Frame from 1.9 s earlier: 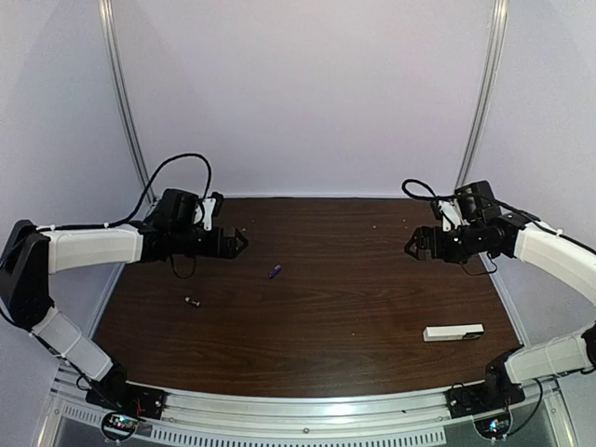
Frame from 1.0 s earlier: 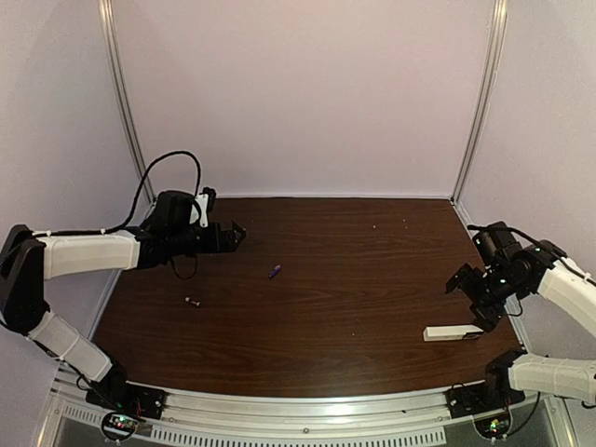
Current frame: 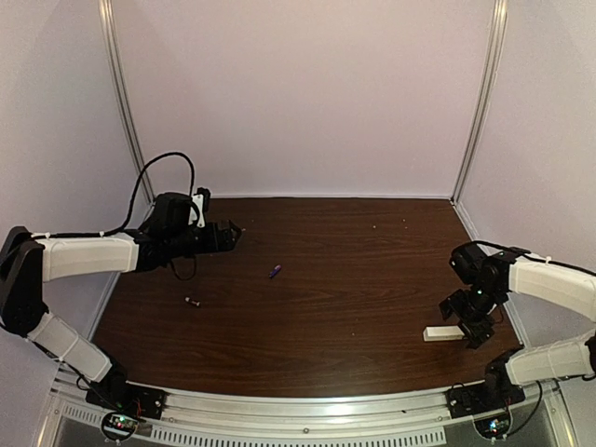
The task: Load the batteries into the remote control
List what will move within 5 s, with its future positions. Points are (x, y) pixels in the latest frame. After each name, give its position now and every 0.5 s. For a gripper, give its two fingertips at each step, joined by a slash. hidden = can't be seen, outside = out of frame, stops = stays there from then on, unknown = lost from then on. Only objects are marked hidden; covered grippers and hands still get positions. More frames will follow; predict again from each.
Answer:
white remote control: (453, 332) (453, 332) (447, 324) (403, 275) (354, 224) (336, 219) (332, 211) (328, 225) (311, 266) (313, 276) (315, 287)
white battery cover: (453, 330) (453, 330) (446, 322) (401, 273) (352, 223) (334, 218) (331, 210) (326, 224) (310, 264) (312, 274) (314, 284)
robot's left gripper: (211, 236)/(241, 232) (209, 236)/(239, 232) (213, 238)/(242, 234) (226, 237)/(249, 237) (285, 235)/(300, 245) (319, 240)/(337, 250) (323, 238)/(336, 244) (319, 242)/(327, 247) (290, 284)/(291, 294) (293, 301)/(289, 312) (296, 301)/(291, 312)
robot's right gripper: (446, 319)/(468, 345) (444, 322)/(461, 343) (444, 327)/(451, 335) (401, 279)/(407, 285) (350, 222)/(356, 228) (328, 218)/(335, 223) (324, 212)/(330, 216) (335, 200)/(363, 207) (335, 264)/(349, 236) (339, 293)/(340, 270) (334, 296)/(334, 279)

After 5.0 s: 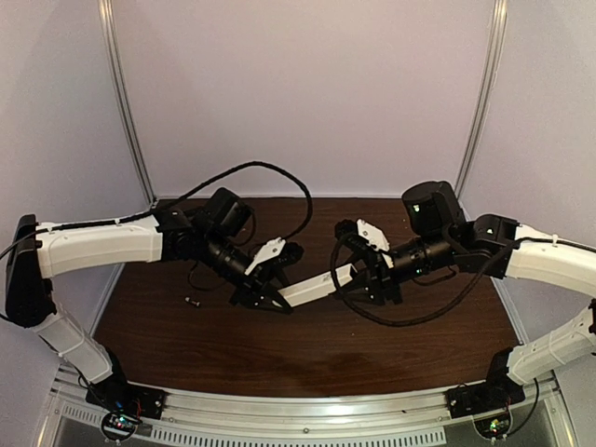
white remote control: (315, 287) (315, 287) (315, 287) (317, 280) (318, 277) (326, 262) (331, 232) (331, 225) stops
white battery cover: (314, 284) (314, 284) (314, 284) (317, 278) (318, 276) (326, 259) (331, 229) stops
robot's left gripper: (296, 301)/(291, 312) (295, 301)/(291, 312) (295, 300)/(291, 312) (298, 295)/(294, 306) (299, 293)/(295, 305) (274, 236)/(282, 267) (278, 227)/(280, 231) (290, 222)/(291, 218) (302, 224)/(302, 221) stops
robot's right gripper: (334, 296)/(334, 279) (334, 298)/(333, 281) (333, 296)/(333, 281) (331, 293)/(330, 272) (330, 283)/(331, 270) (337, 271)/(339, 257) (344, 240)/(349, 226) (343, 235)/(348, 221) (342, 240)/(347, 225) stops

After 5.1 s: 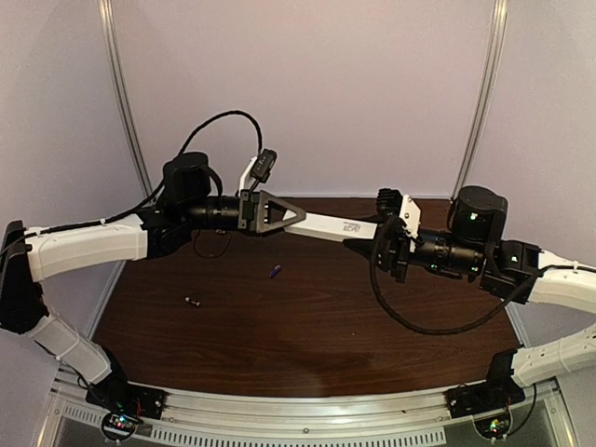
white remote control: (331, 227) (332, 230) (333, 227) (336, 227) (335, 229) (334, 233) (335, 236) (343, 238) (367, 231) (375, 228) (373, 228)
white battery cover: (331, 224) (332, 227) (333, 224) (336, 224) (336, 226) (334, 227) (327, 225) (301, 210) (294, 214) (318, 254) (347, 277)
robot's left gripper: (305, 221)/(305, 218) (303, 223)/(302, 219) (301, 226)/(301, 223) (295, 220)/(296, 216) (293, 219)/(294, 217) (292, 216)/(292, 216) (286, 216)/(286, 216) (257, 202)/(257, 202) (257, 214)/(257, 214) (309, 254)/(309, 254) (356, 287)/(357, 287)
robot's right gripper: (344, 242)/(349, 226) (348, 246)/(353, 230) (349, 243)/(354, 228) (351, 243)/(356, 227) (351, 246)/(356, 231) (349, 248)/(354, 234) (348, 250)/(353, 236) (353, 253)/(359, 240) (380, 247)/(387, 235) (385, 245)/(392, 232) (385, 243)/(392, 231)

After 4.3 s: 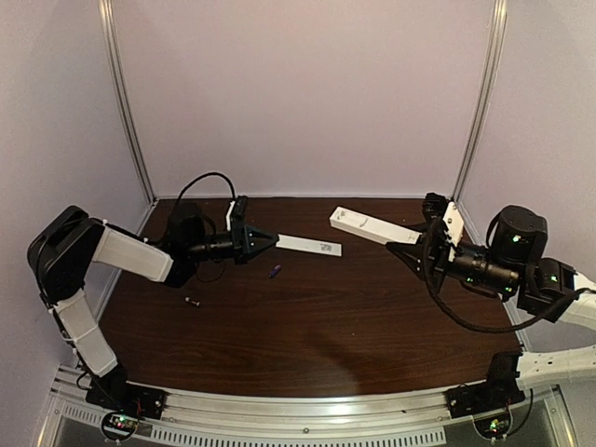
white remote control: (375, 228) (374, 228) (372, 228) (367, 231) (349, 248) (329, 268) (317, 282) (318, 277) (307, 258) (304, 277) (311, 273)
white battery cover: (308, 246) (337, 269) (366, 293) (384, 307) stops
robot's left gripper: (279, 240)/(279, 239) (351, 282)/(351, 282) (357, 297)/(360, 294) (330, 270)/(346, 260) (259, 221)/(278, 224) (263, 232)/(267, 272) (303, 261)/(301, 298) (309, 279)/(308, 295) (292, 262)/(297, 273) (290, 292)/(300, 297) (301, 283)/(311, 288)
robot's right gripper: (388, 244)/(395, 231) (384, 244)/(391, 232) (384, 244)/(391, 232) (383, 245)/(390, 232) (359, 265)/(364, 251) (342, 284)/(344, 269) (333, 292)/(334, 278) (332, 290)/(332, 275) (344, 255)/(364, 219) (358, 234)/(386, 223) (350, 246)/(368, 249)

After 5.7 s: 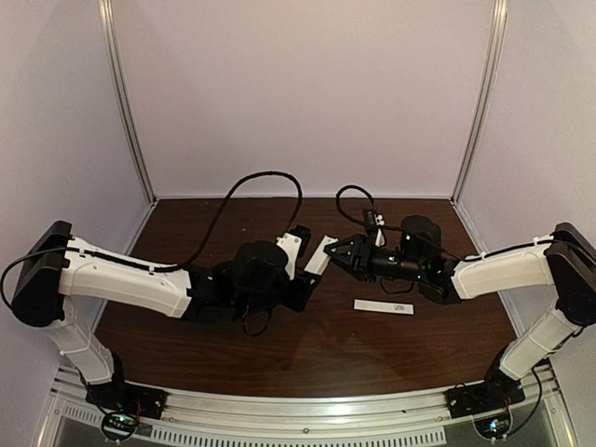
white remote control: (315, 265) (317, 266) (326, 270) (331, 266) (338, 273) (345, 278) stops
robot's left gripper: (308, 273)/(319, 278) (309, 274)/(320, 280) (297, 265)/(325, 279) (244, 234)/(270, 241) (249, 243)/(266, 249) (192, 275)/(213, 279) (177, 297)/(197, 289) (182, 302)/(200, 294) (186, 304)/(201, 297) (185, 306)/(197, 300) (192, 301)/(193, 300)
robot's right gripper: (325, 249)/(332, 258) (319, 251)/(325, 261) (327, 253)/(330, 258) (336, 247)/(337, 250) (342, 248)/(345, 250) (349, 260)/(351, 262) stops

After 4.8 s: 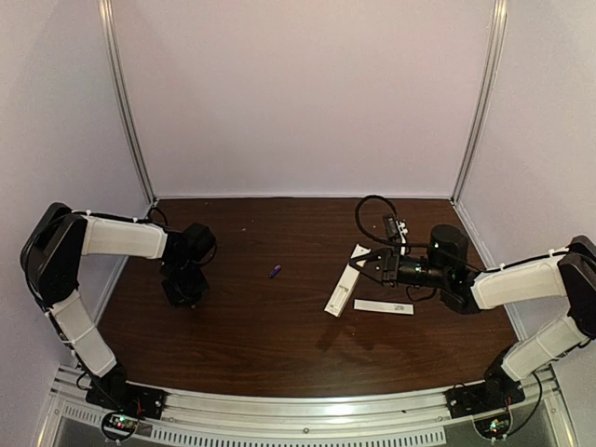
white remote control: (347, 280) (344, 284) (336, 290) (335, 291) (334, 292) (334, 293) (335, 293) (337, 294) (338, 292) (336, 291) (332, 292)
black and silver battery: (191, 302) (215, 284) (275, 262) (300, 280) (324, 298) (327, 302) (327, 304) (327, 306) stops
robot's left gripper: (190, 303)/(192, 302) (224, 273)/(226, 273) (286, 270)/(287, 271) (325, 299)/(326, 300) (326, 298)/(327, 300) (324, 299)/(327, 302) (321, 301)/(324, 305) (321, 298)/(326, 304) (317, 291)/(326, 300) (302, 281)/(314, 291) (307, 296)/(310, 313)
robot's right gripper: (351, 261)/(352, 263) (346, 267)/(348, 270) (337, 274)/(341, 278) (337, 276)/(340, 280) (337, 274)/(340, 279) (338, 274)/(341, 278) (339, 274)/(343, 278) (340, 274)/(343, 278) (340, 273)/(343, 277) (340, 267)/(343, 270) (332, 274)/(335, 277)

